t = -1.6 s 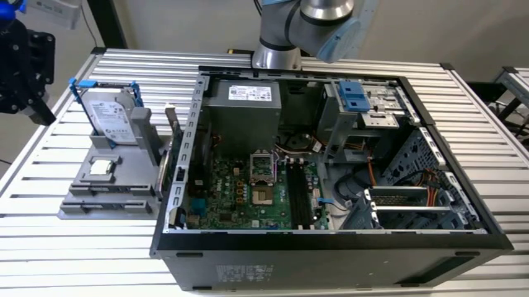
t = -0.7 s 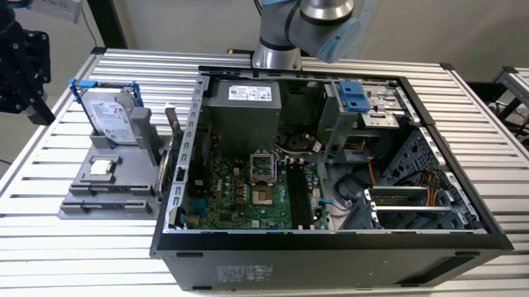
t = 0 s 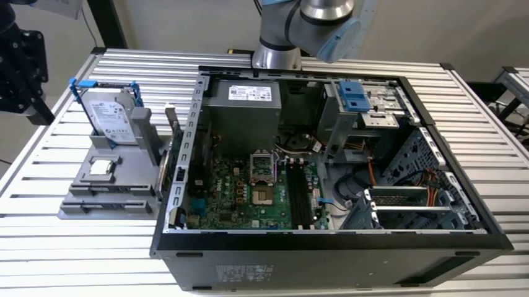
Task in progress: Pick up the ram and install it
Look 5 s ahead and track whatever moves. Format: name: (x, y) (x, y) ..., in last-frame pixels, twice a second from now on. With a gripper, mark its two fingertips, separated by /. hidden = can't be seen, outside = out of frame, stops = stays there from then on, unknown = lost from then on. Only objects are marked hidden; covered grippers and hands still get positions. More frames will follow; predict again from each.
gripper: (47, 123)/(47, 123) (46, 123)/(46, 123) (46, 123)/(46, 123) (46, 123)/(46, 123) (46, 123)/(46, 123) (50, 93)/(30, 142) (49, 93)/(30, 142) (49, 93)/(30, 142) (52, 95)/(31, 144) (56, 98)/(32, 147) (56, 99)/(32, 147)

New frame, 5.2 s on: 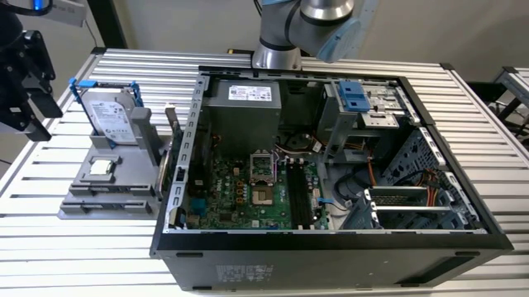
gripper: (57, 100)/(33, 148) (59, 103)/(36, 151) (61, 106)/(39, 155) (63, 109)/(41, 158) (65, 112)/(43, 160) (67, 115)/(46, 163) (69, 118)/(48, 166) (71, 121)/(51, 169) (73, 124)/(53, 171) (75, 127)/(55, 174) (76, 129)/(57, 176)

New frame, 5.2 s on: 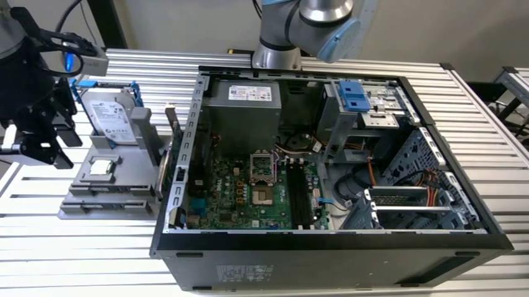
gripper: (77, 130)/(58, 177) (78, 133)/(60, 179) (80, 136)/(62, 182) (82, 138)/(64, 185) (83, 142)/(66, 188) (84, 145)/(67, 191) (85, 148)/(68, 193) (86, 150)/(69, 195) (87, 153)/(70, 198) (89, 155)/(72, 200) (90, 157)/(73, 202)

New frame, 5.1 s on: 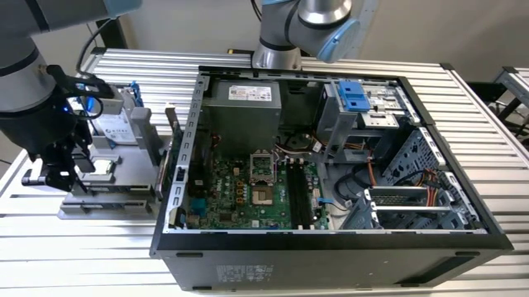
gripper: (91, 158)/(73, 202) (92, 160)/(75, 204) (94, 163)/(77, 207) (97, 166)/(80, 209) (100, 168)/(83, 212) (102, 171)/(86, 214) (103, 173)/(87, 217) (104, 176)/(88, 219) (105, 179)/(89, 222) stops

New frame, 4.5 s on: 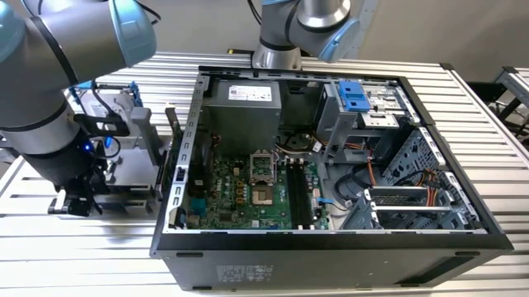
gripper: (105, 181)/(89, 224) (106, 181)/(90, 225) (105, 181)/(89, 225) (105, 181)/(89, 225) (105, 181)/(89, 225) (105, 181)/(89, 225) (104, 181)/(89, 225) (103, 181)/(87, 225) (101, 181)/(86, 225) (101, 181)/(86, 225) (97, 206)/(97, 206)

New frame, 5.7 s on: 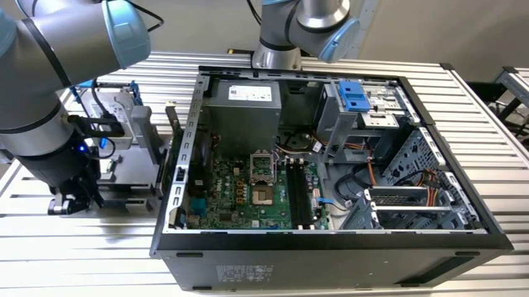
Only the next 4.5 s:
RAM stick: (105, 205) (104, 204) (103, 202) (101, 201) (100, 200) (98, 198) (96, 196) (95, 194) (93, 193) (92, 191)
gripper: (96, 206)/(96, 206) (96, 205)/(96, 205) (95, 204)/(95, 204) (94, 202)/(94, 202) (93, 201)/(93, 201) (92, 199)/(92, 199) (91, 198)/(91, 198) (89, 196)/(89, 196) stops

